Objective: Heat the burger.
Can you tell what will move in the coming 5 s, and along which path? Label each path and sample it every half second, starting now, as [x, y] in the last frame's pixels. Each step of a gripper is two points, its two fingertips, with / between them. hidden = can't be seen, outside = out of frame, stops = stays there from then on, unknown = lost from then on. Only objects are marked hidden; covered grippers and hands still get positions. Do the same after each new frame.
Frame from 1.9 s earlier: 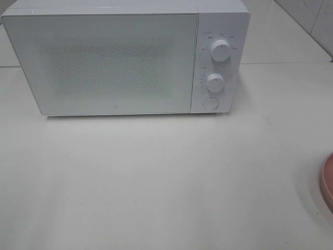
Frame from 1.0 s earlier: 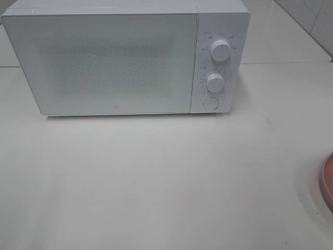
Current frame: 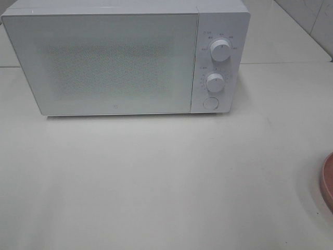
black robot gripper: outside [332, 78]/[332, 78] [302, 63]/[306, 60] [286, 67]/[291, 64] [258, 83]/[263, 80] [240, 93]/[245, 90] [242, 97]/[246, 93] [249, 104]/[252, 101] [247, 121]/[247, 117] [232, 125]/[232, 122] [216, 119]/[216, 116]

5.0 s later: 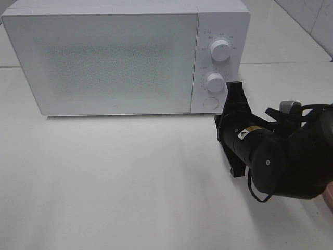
white microwave door: [107, 65] [107, 65] [107, 65] [107, 65] [107, 65] [107, 65] [107, 65] [102, 74] [78, 104] [41, 126] [26, 132]
black robot gripper: [216, 119]/[216, 116] [214, 108]/[214, 104] [211, 106]/[211, 102] [211, 104]/[211, 101] [211, 104]/[211, 100] [210, 103]/[210, 99] stops

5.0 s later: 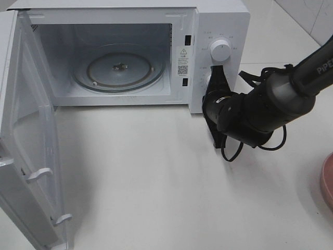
black robot gripper: [208, 103]/[208, 99] [208, 113]/[208, 109] [176, 100]/[180, 95] [216, 140]/[220, 137] [281, 164]/[286, 161] [324, 170]/[331, 167] [316, 176]/[332, 169] [322, 185]/[332, 176] [322, 190]/[332, 181] [315, 199]/[332, 188] [308, 209]/[332, 195]

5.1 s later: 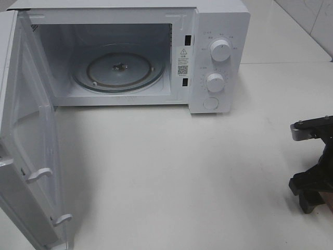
pink plate: [331, 182] [331, 182] hidden hidden hidden hidden [332, 146] [324, 146] [306, 152] [273, 160] [229, 158]
burger: hidden hidden hidden hidden hidden hidden hidden hidden [306, 131] [265, 133] [212, 130]
black robot gripper: [306, 211]/[332, 196] [316, 211]/[332, 201] [328, 211]/[332, 207] [331, 207]/[332, 203] [332, 194]/[332, 190] [332, 182]/[332, 177] [332, 169]/[332, 164] [330, 156]/[331, 150] [322, 150]/[324, 142] [289, 152]/[291, 143] [248, 147]/[249, 139]

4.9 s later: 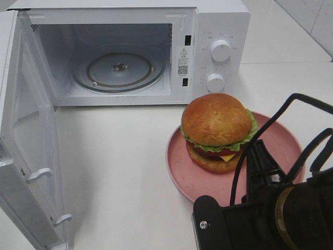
pink plate: [235, 160] [203, 149] [193, 140] [176, 138] [151, 121] [129, 106] [115, 94] [113, 88] [118, 75] [120, 71] [119, 70]
burger: [217, 132] [189, 121] [178, 113] [159, 114] [135, 98] [115, 84] [105, 72] [103, 68] [107, 54] [110, 49] [109, 51]
black robot gripper: [254, 149]/[255, 141] [226, 139]/[227, 131] [218, 125]/[219, 117] [199, 117]/[201, 109] [171, 99]/[172, 92] [147, 85]/[149, 78] [131, 73]/[132, 66] [126, 67]/[127, 60] [127, 57]/[129, 51] [129, 56]/[131, 51] [127, 60]/[128, 51]

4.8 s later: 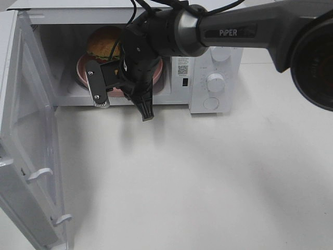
black robot gripper: [128, 57]/[130, 52] [126, 64]/[127, 50] [124, 70]/[124, 48] [129, 100]/[129, 41] [141, 110]/[144, 37] [156, 110]/[169, 42] [178, 111]/[198, 66] [229, 124]/[256, 84] [308, 153]/[317, 115] outside outside

